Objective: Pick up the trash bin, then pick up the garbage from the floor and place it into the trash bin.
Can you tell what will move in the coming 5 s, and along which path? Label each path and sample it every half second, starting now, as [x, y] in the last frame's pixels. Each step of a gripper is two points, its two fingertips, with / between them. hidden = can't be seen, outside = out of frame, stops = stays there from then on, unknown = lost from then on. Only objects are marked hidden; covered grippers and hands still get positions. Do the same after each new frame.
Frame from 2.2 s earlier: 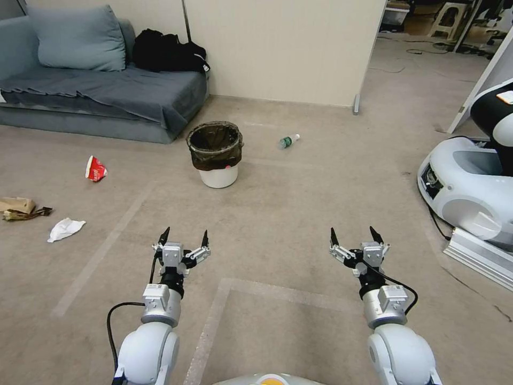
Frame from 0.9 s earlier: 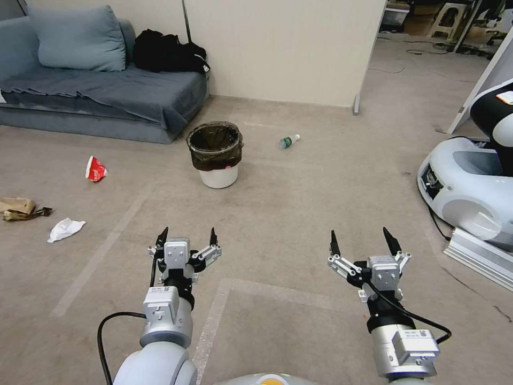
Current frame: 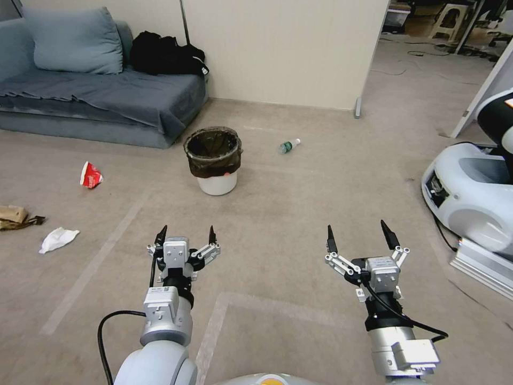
white trash bin with black liner: [213, 160] [210, 178] [206, 195] [202, 212] [199, 224] [197, 238] [194, 249] [192, 256] stops
clear plastic bottle with green label: [289, 146] [292, 158] [295, 171] [297, 183] [299, 191] [301, 200] [303, 207] [303, 212] stops
crushed red paper cup: [91, 176] [77, 193] [64, 210] [52, 227] [43, 239] [33, 253] [25, 263] [20, 269] stops
robot's left gripper: [166, 227]/[210, 226] [165, 226]/[210, 225] [165, 226]/[209, 224] [165, 225]/[209, 224] [165, 225]/[209, 224] [164, 225]/[209, 223] [162, 225]/[207, 223] [156, 223]/[201, 220] [122, 228]/[167, 217] [129, 256]/[168, 242] [141, 267]/[178, 253]

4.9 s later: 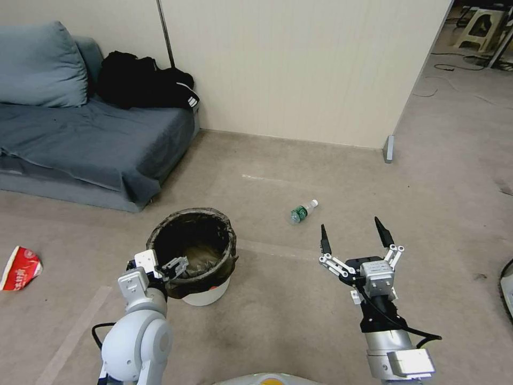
white trash bin with black liner: [192, 256] [192, 256] [192, 256] [205, 263] [211, 265] [213, 265] [215, 265] stops
clear plastic bottle with green label: [303, 212] [303, 212] [303, 212] [303, 212] [303, 212] [303, 212] [303, 212] [304, 216] [306, 235] [308, 252] [309, 255]
crushed red paper cup: [20, 269] [20, 269] [20, 269] [20, 269] [20, 269] [20, 269] [20, 269] [18, 275] [5, 302] hidden hidden
robot's left gripper: [142, 265]/[179, 251] [141, 276]/[175, 260] [158, 279]/[178, 269] [171, 280]/[173, 279] [174, 280]/[175, 279] [173, 263]/[173, 262] [166, 254]/[167, 254] [169, 252]/[169, 252] stops

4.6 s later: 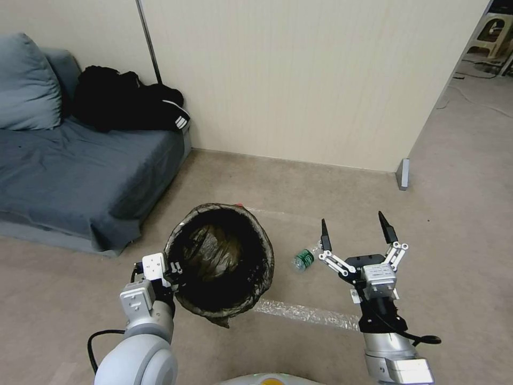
robot's right gripper: [378, 214]/[324, 222] [378, 213]/[324, 220] [381, 213]/[330, 215] [373, 218]/[332, 213] [363, 222]/[324, 216] [315, 243]/[286, 238] [305, 255]/[278, 252] [314, 267]/[288, 264] [320, 263]/[294, 259] [322, 259]/[296, 253] [323, 262]/[300, 257]

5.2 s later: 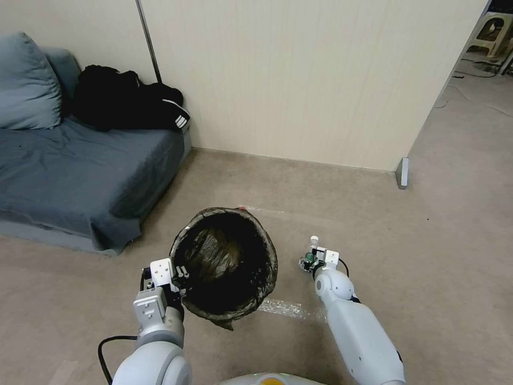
white trash bin with black liner: [223, 266] [225, 268] [229, 273] [236, 279] [238, 278] [239, 278] [239, 279] [239, 279] [235, 272] stops
clear plastic bottle with green label: [309, 255] [310, 247] [303, 218] [266, 210] [248, 244] [239, 263] [236, 271] [233, 276] [230, 269] stops
robot's left gripper: [175, 255]/[176, 255] [177, 255]/[177, 255] [183, 261]/[183, 261] [191, 266]/[191, 266] [191, 262]/[191, 262] [196, 260]/[196, 260] [198, 262]/[198, 262] [194, 264]/[195, 264] [188, 258]/[188, 258] stops
robot's right gripper: [320, 263]/[302, 258] [312, 261]/[307, 259] [308, 209]/[302, 208] [256, 216]/[247, 222] [241, 259]/[234, 265] [246, 256]/[227, 275] [249, 238]/[214, 271] [319, 192]/[270, 212] [349, 220]/[303, 229] [356, 221]/[310, 226] [357, 218]/[313, 222]

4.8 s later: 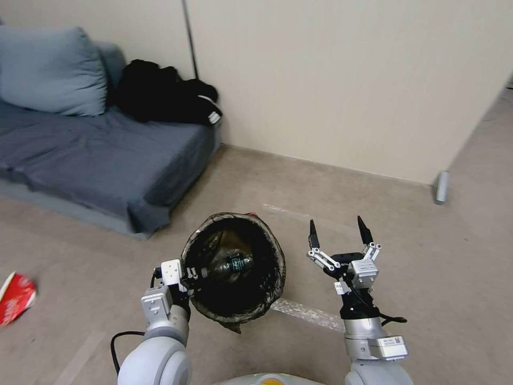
crushed red paper cup: [14, 299] [79, 254] [139, 220] [191, 202] [241, 195] [284, 193] [291, 193] [297, 195] [299, 210] [303, 244] [308, 263]

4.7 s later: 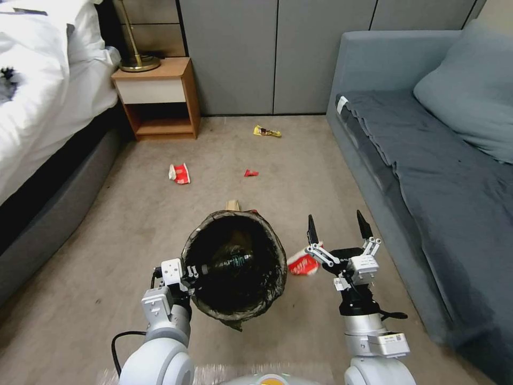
crushed red paper cup: [305, 261] [309, 265] [313, 270] [317, 274] [338, 283] [341, 285] stops
robot's right gripper: [357, 213]/[311, 217] [356, 212]/[310, 217] [355, 212]/[309, 217] [355, 212]/[309, 217] [355, 212]/[309, 217] [364, 212]/[319, 212] [379, 232]/[339, 224] [363, 270]/[330, 260] [358, 286]/[328, 276] [360, 278]/[331, 268] [360, 278]/[338, 270]

